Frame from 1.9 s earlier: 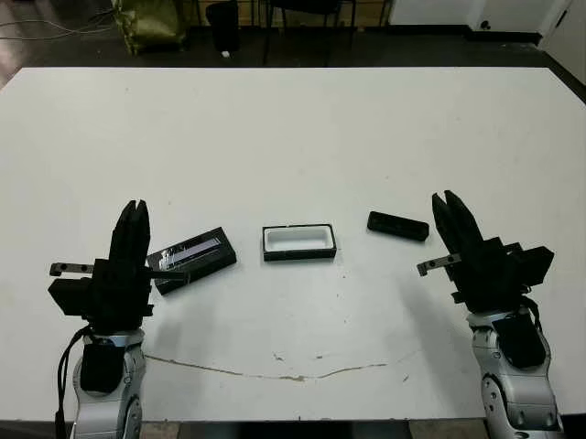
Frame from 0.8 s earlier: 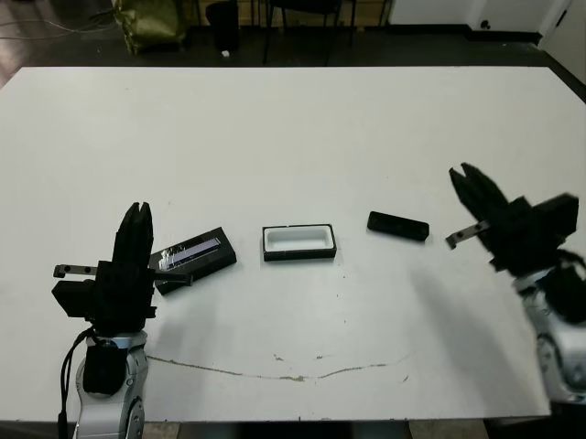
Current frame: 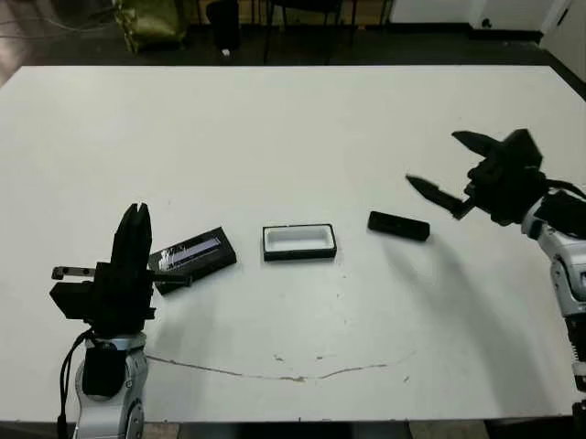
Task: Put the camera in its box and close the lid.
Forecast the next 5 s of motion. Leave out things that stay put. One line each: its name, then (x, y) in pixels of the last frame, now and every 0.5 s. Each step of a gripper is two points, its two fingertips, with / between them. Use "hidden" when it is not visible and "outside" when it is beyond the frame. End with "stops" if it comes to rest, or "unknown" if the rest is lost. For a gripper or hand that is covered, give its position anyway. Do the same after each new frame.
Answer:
slim black camera: (398, 226) (398, 226) (398, 226) (398, 226) (398, 226) (398, 226) (399, 227) (400, 221) (365, 211) (333, 210) (319, 216)
right gripper: (407, 176)/(452, 134) (396, 209)/(419, 172) (404, 219)/(416, 193) (399, 229)/(413, 193) (393, 236)/(406, 200) (393, 240)/(402, 213) (397, 241)/(402, 221) (398, 233)/(401, 216) (367, 223)/(367, 202) (338, 223)/(336, 199) (324, 229)/(321, 205)

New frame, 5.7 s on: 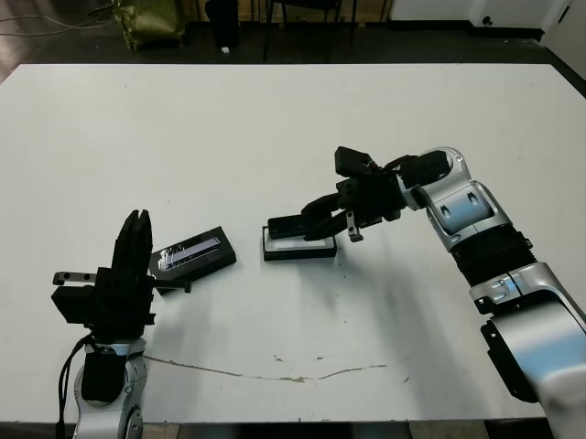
slim black camera: (299, 225) (299, 230) (298, 234) (298, 236) stops
right gripper: (304, 238)/(301, 213) (304, 242)/(301, 217) (304, 245)/(301, 220) (305, 246)/(302, 221) (301, 246)/(299, 221) (299, 246)/(297, 220) (296, 246)/(296, 205) (294, 245)/(295, 190) (320, 193)/(346, 144) (403, 193)/(427, 179) (425, 216)/(439, 212)

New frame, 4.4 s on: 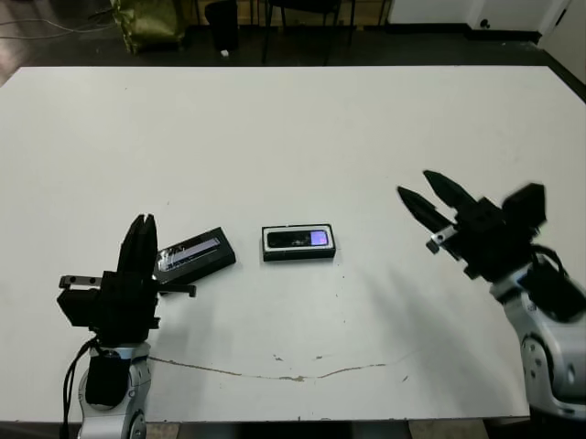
left gripper: (141, 215)/(150, 215) (141, 210)/(151, 210) (139, 207)/(148, 207) (143, 201)/(167, 215) (142, 181)/(177, 231) (161, 195)/(187, 251) (169, 212)/(191, 265) (176, 224)/(194, 277) (172, 239)/(189, 291) (166, 243)/(184, 294) (162, 244)/(181, 281)
right gripper: (397, 187)/(424, 171) (424, 217)/(438, 212) (428, 213)/(443, 210) (430, 213)/(446, 211) (432, 215)/(448, 213) (432, 216)/(447, 214) (431, 218)/(447, 215) stops

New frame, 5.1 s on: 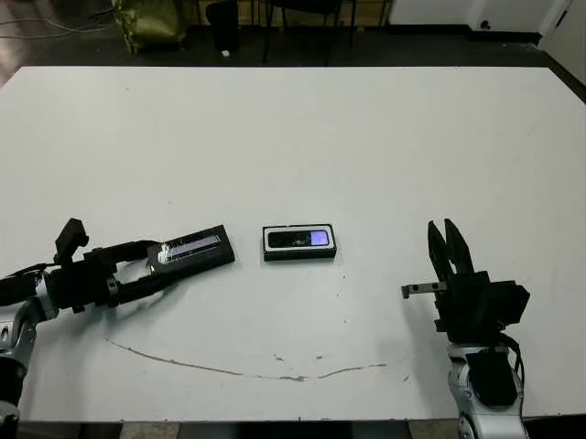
black box lid: (190, 254) (196, 247) (200, 207) (229, 164) (260, 200) (273, 223) (285, 230) (298, 234) (298, 233) (288, 224) (286, 224)
left gripper: (161, 244)/(180, 277) (168, 245)/(181, 267) (168, 209)/(184, 232) (192, 163)/(213, 194) (228, 189)/(242, 220) (243, 209)/(255, 239) (255, 216)/(266, 247) (267, 221)/(277, 252) (268, 220)/(277, 252) (258, 213)/(269, 244) (256, 214)/(267, 243)

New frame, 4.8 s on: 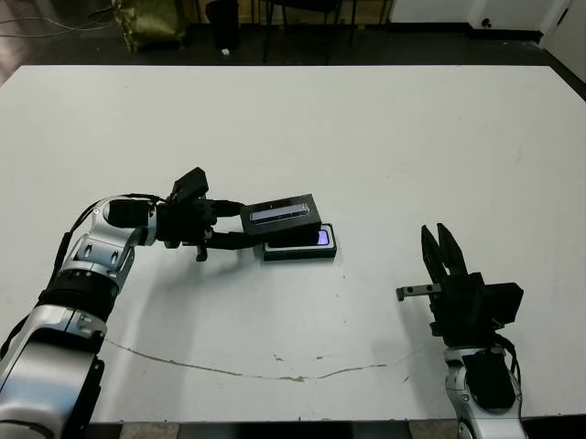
black box lid: (281, 219) (292, 230) (298, 230) (294, 228) (292, 229) (293, 230) (294, 232) (295, 233) (299, 234) (303, 235) (305, 235)
left gripper: (252, 209)/(263, 239) (261, 220)/(272, 248) (267, 220)/(277, 247) (265, 218)/(275, 245) (262, 219)/(273, 247) (263, 220)/(274, 248) (264, 224)/(275, 252) (265, 227)/(276, 254) (268, 227)/(279, 255) (272, 227)/(283, 255) (274, 227)/(285, 255)

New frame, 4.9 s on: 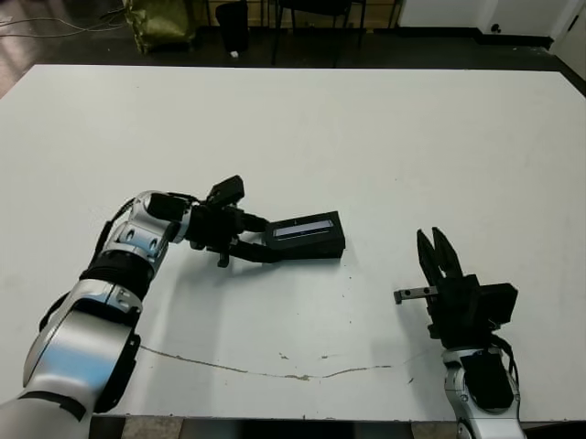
left gripper: (274, 227)/(285, 255) (274, 226)/(285, 256) (275, 225)/(285, 255) (278, 221)/(282, 260) (276, 207)/(280, 261) (238, 214)/(240, 273) (199, 202)/(214, 263) (211, 165)/(243, 193) (270, 195)/(284, 198) (284, 222)/(293, 222) (283, 228)/(291, 228)
right gripper: (419, 230)/(434, 228) (417, 232)/(432, 229) (415, 233)/(430, 231) (412, 236)/(427, 233) (411, 237)/(426, 234) (411, 235)/(426, 233) (409, 237)/(423, 235) (410, 234)/(424, 232) stops

